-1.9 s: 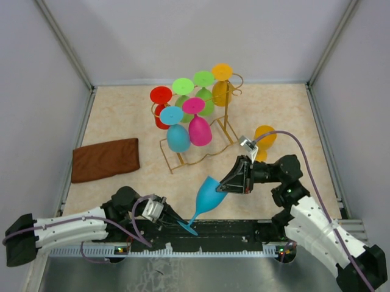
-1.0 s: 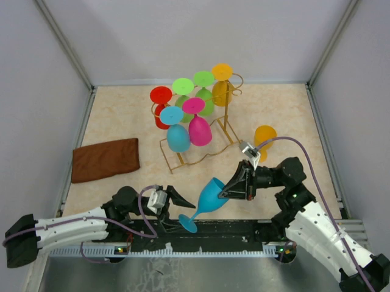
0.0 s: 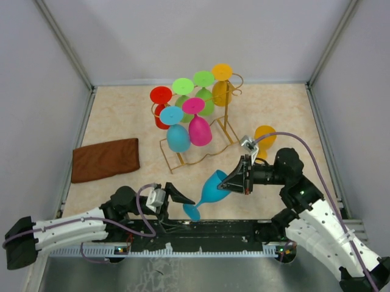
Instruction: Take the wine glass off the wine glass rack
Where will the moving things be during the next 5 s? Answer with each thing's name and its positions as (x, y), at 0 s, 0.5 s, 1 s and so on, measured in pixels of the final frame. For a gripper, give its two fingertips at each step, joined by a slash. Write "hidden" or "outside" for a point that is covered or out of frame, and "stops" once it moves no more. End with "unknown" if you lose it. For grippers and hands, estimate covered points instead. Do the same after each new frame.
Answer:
blue wine glass: (211, 192) (224, 182) (249, 176) (272, 160) (291, 153) (287, 150) (283, 148) stops
robot's left gripper: (195, 204)/(191, 227) (194, 192)/(195, 216) (193, 189)/(196, 210) (187, 182)/(193, 202) (177, 178)/(189, 193) (175, 177)/(188, 190) (172, 177)/(186, 190) stops
robot's right gripper: (217, 185)/(217, 185) (225, 175)/(225, 175) (245, 166)/(245, 166) (270, 150)/(270, 150) (290, 144)/(290, 144) (285, 140)/(285, 140) (279, 138)/(279, 139) (275, 136)/(275, 136) stops

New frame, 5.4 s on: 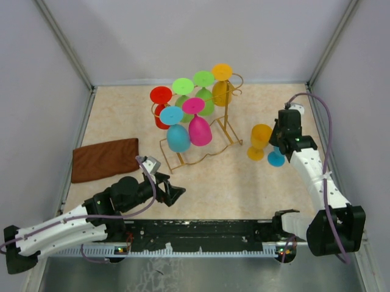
robot's left gripper: (170, 176)/(185, 188) (165, 175)/(181, 185) (164, 174)/(180, 184) (164, 175)/(180, 184) (164, 174)/(180, 184) (164, 175)/(180, 184) (164, 175)/(180, 183) (155, 171)/(173, 172) (136, 160)/(155, 158) stops
robot's right gripper: (275, 138)/(277, 139) (276, 138)/(277, 138) (276, 136)/(277, 136) (277, 136)/(279, 137) (275, 134)/(278, 135) (273, 116)/(291, 122) (251, 103)/(262, 105) (213, 107)/(222, 109) (201, 108)/(209, 111) (201, 102)/(206, 106) (201, 102)/(205, 105)

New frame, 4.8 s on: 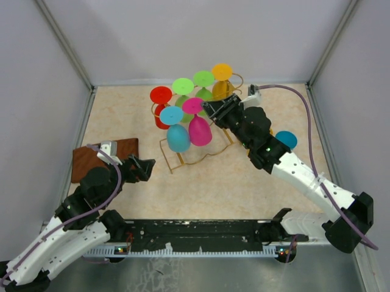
pink wine glass: (198, 123) (197, 123) (198, 121) (199, 118) (200, 116) (201, 116) (201, 116) (200, 117) (200, 118) (207, 120) (211, 135)
robot's left gripper: (134, 159)/(153, 159) (135, 160)/(154, 160) (136, 160)/(155, 161) (138, 161)/(156, 162) (140, 162)/(158, 163) (143, 165)/(161, 165) (144, 165)/(162, 166) (144, 165)/(162, 166) (144, 165)/(162, 166) (146, 166)/(164, 167) (156, 169)/(169, 170)
robot's right gripper: (202, 103)/(205, 105) (201, 103)/(202, 105) (202, 103)/(202, 103) (203, 104)/(203, 104) (205, 104)/(205, 105) (207, 104)/(208, 104) (207, 104)/(207, 104) (205, 105)/(205, 106) (204, 107)/(204, 107) (210, 114)/(211, 114) (210, 136)/(210, 136)

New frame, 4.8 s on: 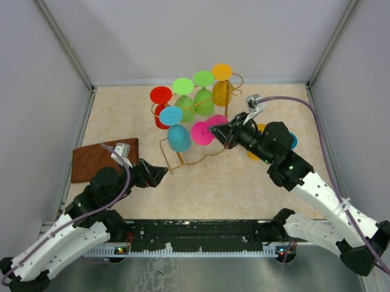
pink wine glass: (211, 129) (209, 145) (206, 157) (204, 163) (204, 168) (202, 171) (206, 173) (207, 180) (207, 187) (207, 191) (206, 195)
robot's left gripper: (151, 166)/(167, 168) (166, 171)/(175, 176) (187, 172)/(189, 179) (199, 178)/(201, 186) (201, 180)/(202, 184) (202, 181)/(202, 183) (206, 186)/(206, 186) (201, 207)/(201, 207) (195, 214)/(195, 214) (194, 218)/(194, 218) (189, 223)/(189, 223)
robot's right gripper: (209, 127)/(209, 127) (210, 150)/(210, 150) (209, 161)/(209, 161) (208, 165)/(208, 165) (208, 169)/(208, 169) (208, 173)/(208, 173) (210, 178)/(211, 171) (223, 156)/(236, 153) (221, 163)/(223, 161) (218, 176)/(217, 171) (219, 187)/(216, 182)

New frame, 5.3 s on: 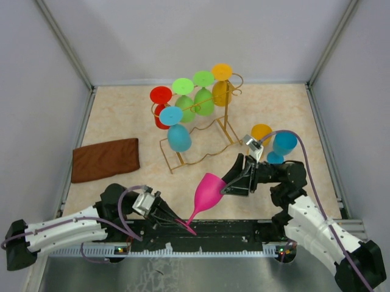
pink wine glass: (207, 197) (209, 196) (210, 193) (212, 183) (224, 175) (241, 168) (242, 161) (238, 154) (240, 151) stops
robot's left gripper: (188, 224)/(188, 224) (190, 221)/(190, 221) (193, 203)/(192, 214) (188, 185)/(193, 206) (184, 180)/(194, 198) (183, 177)/(193, 193) (179, 172)/(193, 185) (165, 168)/(181, 179) (164, 173)/(180, 183) (164, 171)/(180, 181) (162, 171)/(178, 180)
robot's right gripper: (220, 191)/(216, 185) (219, 189)/(218, 187) (220, 189)/(220, 188) (219, 181)/(219, 181) (224, 173)/(224, 172) (242, 164)/(242, 164) (236, 159)/(237, 159) (227, 146)/(227, 146) (230, 147)/(230, 147) stops

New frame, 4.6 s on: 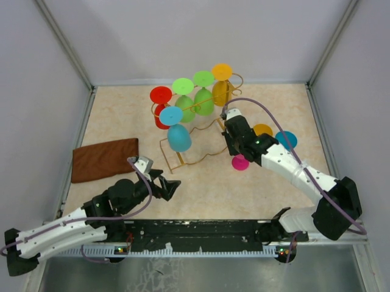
robot's left gripper: (163, 171)/(180, 180) (161, 171)/(178, 179) (161, 171)/(178, 180) (161, 171)/(178, 180) (161, 172)/(178, 177) (151, 164)/(168, 165) (141, 159)/(160, 159) (140, 158)/(159, 160) (142, 159)/(160, 161) stops
robot's right gripper: (232, 146)/(232, 146) (230, 145)/(231, 144) (229, 151)/(232, 150) (225, 144)/(235, 141) (228, 127)/(242, 126) (222, 117)/(232, 117) (190, 119)/(201, 118) (179, 114)/(188, 115) (181, 112)/(188, 115) (179, 113)/(184, 116) (178, 113)/(181, 115)

